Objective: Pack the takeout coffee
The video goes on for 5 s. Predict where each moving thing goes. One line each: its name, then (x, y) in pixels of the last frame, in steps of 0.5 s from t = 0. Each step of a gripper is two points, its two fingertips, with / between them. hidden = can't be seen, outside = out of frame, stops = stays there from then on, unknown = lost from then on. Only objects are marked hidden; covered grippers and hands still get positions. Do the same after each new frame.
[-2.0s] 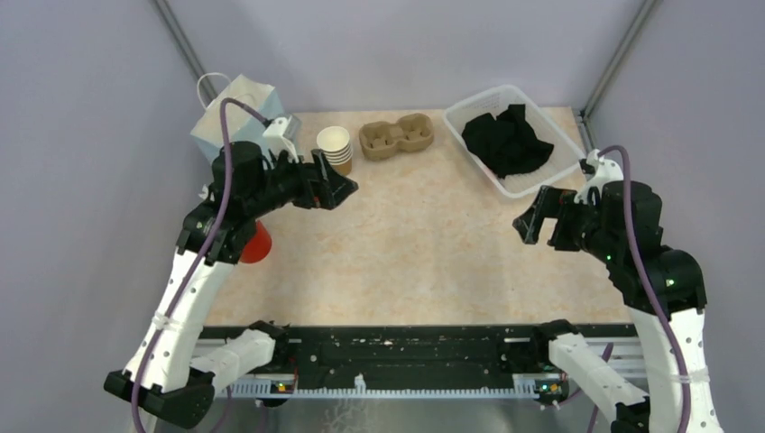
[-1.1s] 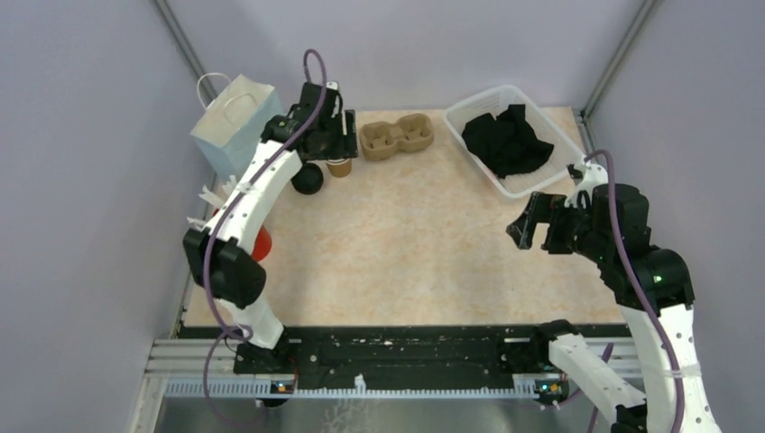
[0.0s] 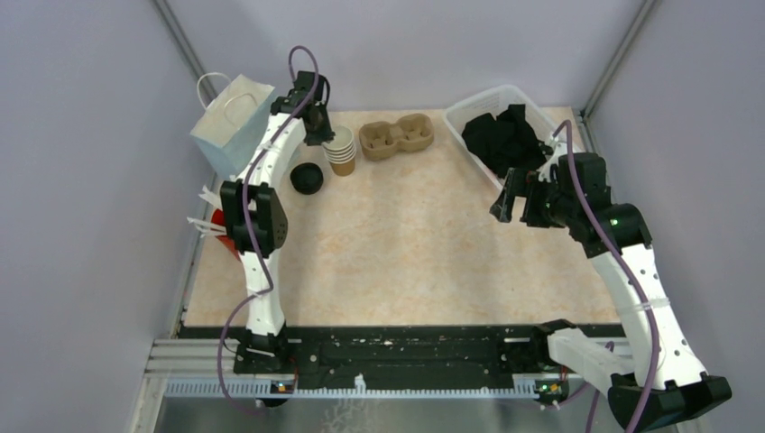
brown paper cup: (338, 144) (338, 144) (338, 144) (339, 144) (338, 140) (345, 148) (345, 147) (345, 147) (352, 148) (370, 149) (393, 162)
robot's left gripper: (321, 143)/(327, 141) (319, 138)/(326, 137) (320, 138)/(324, 137) (322, 141)/(324, 141) (323, 136)/(323, 136) (329, 146)/(331, 145) (328, 146)/(331, 145) (329, 144)/(330, 143) (328, 141)/(328, 141) (320, 122)/(320, 122) (383, 165)/(383, 165)

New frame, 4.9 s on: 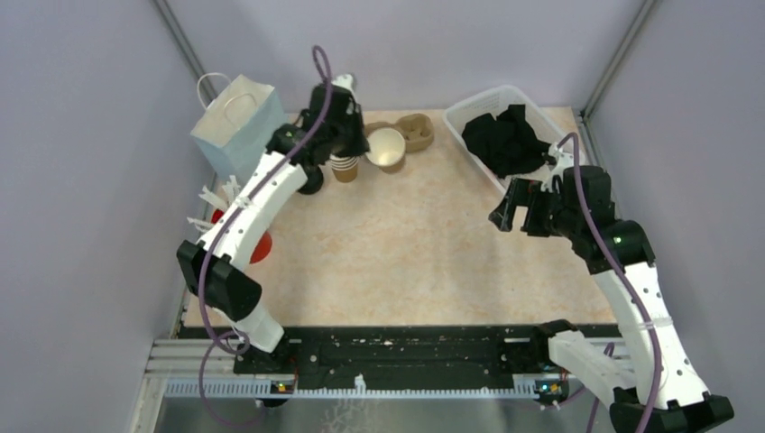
brown paper cup: (386, 150) (435, 242) (432, 256) stops
robot's left gripper: (366, 145)/(366, 145) (417, 230)/(417, 230) (416, 244)/(416, 244) (350, 193)/(367, 192) (300, 170)/(310, 167) (312, 167)/(319, 165) (318, 171)/(323, 169) (320, 170)/(321, 170) (321, 172)/(321, 172) (319, 171)/(319, 171) (308, 159)/(308, 159)
robot's right gripper: (492, 215)/(527, 218) (498, 224)/(534, 226) (497, 229)/(533, 232) (495, 232)/(530, 235) (487, 229)/(521, 232) stops

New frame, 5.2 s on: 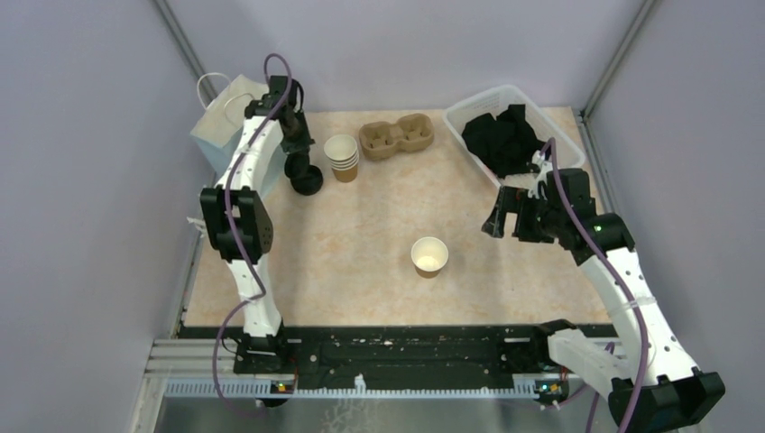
black cup lid: (296, 165) (321, 169) (368, 226) (382, 251) (382, 251) (381, 252) (377, 236) (375, 190) (395, 178) (404, 173) (404, 173)
robot's left gripper: (306, 153)/(306, 153) (319, 154)/(319, 154) (388, 178)/(388, 178) (381, 202)/(395, 197) (389, 247)/(405, 247) (392, 246)/(401, 246) (392, 244)/(392, 244) (382, 181)/(382, 181) (398, 162)/(398, 162) stops
robot's right gripper: (484, 227)/(518, 230) (475, 228)/(507, 230) (440, 221)/(458, 216) (444, 219)/(470, 218) (460, 229)/(490, 230) (465, 232)/(496, 233) (466, 233)/(496, 233) (449, 229)/(473, 225) (420, 196)/(434, 192) (409, 181)/(417, 182) (405, 177)/(413, 180)

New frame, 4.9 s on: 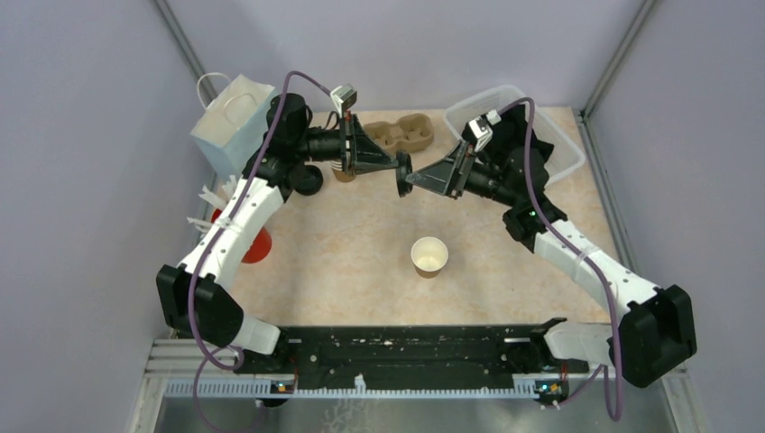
black cup lid: (404, 173) (405, 175) (404, 176) (403, 177) (405, 184) (416, 210) (427, 237) (433, 255) stops
robot's left gripper: (398, 162)/(398, 162) (397, 163)/(397, 163) (397, 164)/(397, 164) (397, 165)/(397, 165) (389, 177)/(393, 167) (365, 225)/(382, 214) (360, 240)/(380, 232) (357, 243)/(378, 236) stops
robot's right gripper: (406, 176)/(414, 179) (404, 175)/(411, 179) (401, 174)/(407, 178) (400, 174)/(406, 177) (403, 181)/(412, 185) (417, 221)/(444, 214) (420, 250)/(448, 238) (418, 256)/(446, 243) stops

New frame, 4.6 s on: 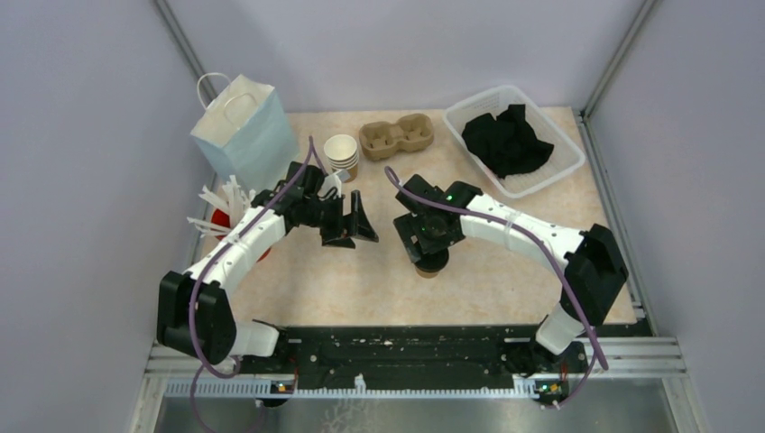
robot's left gripper: (356, 245)/(378, 239) (363, 245)/(383, 237) (403, 258)/(420, 248) (410, 253)/(421, 247) (411, 256)/(418, 252) (412, 258)/(418, 254) (411, 260)/(417, 256) (400, 268)/(417, 259) (403, 256)/(414, 249) (397, 262)/(415, 252) (401, 263)/(417, 254)
robot's right gripper: (416, 258)/(445, 245) (416, 254)/(450, 240) (443, 253)/(461, 259) (442, 251)/(452, 256) (440, 257)/(448, 263) (442, 256)/(453, 264) (440, 258)/(447, 264) (439, 248)/(453, 256) (433, 254)/(444, 262) stops

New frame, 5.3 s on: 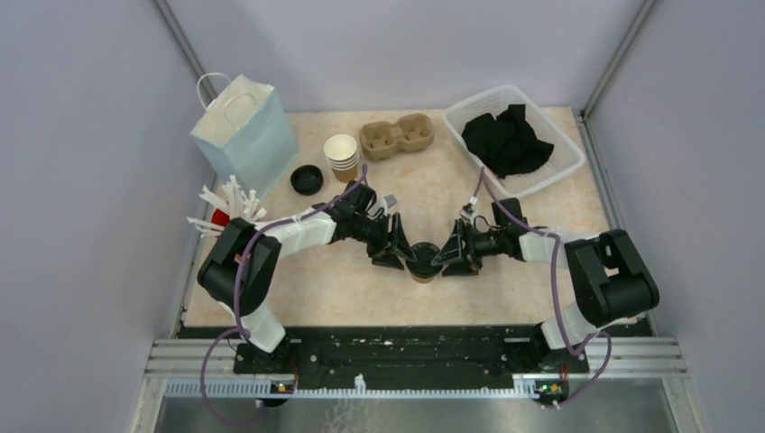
brown paper cup: (423, 263) (421, 263) (421, 263) (421, 263) (421, 263) (421, 263) (434, 262) (470, 257) (490, 253) stops
black cup lid: (423, 260) (421, 260) (421, 260) (421, 260) (421, 260) (421, 260) (435, 258) (472, 255) (492, 250) (485, 248) (485, 248)
robot's left gripper: (404, 266)/(416, 259) (404, 266)/(415, 259) (403, 266)/(415, 259) (401, 258)/(416, 251) (401, 264)/(412, 258) (396, 257)/(418, 248) (415, 272)/(433, 264) (463, 261)/(482, 254) (446, 242)/(472, 237) (338, 128)/(359, 124) (320, 142)/(328, 140)
robot's right gripper: (432, 264)/(442, 273) (420, 269)/(434, 276) (425, 268)/(439, 276) (431, 254)/(444, 263) (432, 253)/(443, 263) (439, 243)/(458, 249) (458, 243)/(481, 248) (474, 242)/(500, 246) (477, 230)/(505, 234) (465, 214)/(493, 220) (462, 206)/(490, 212)

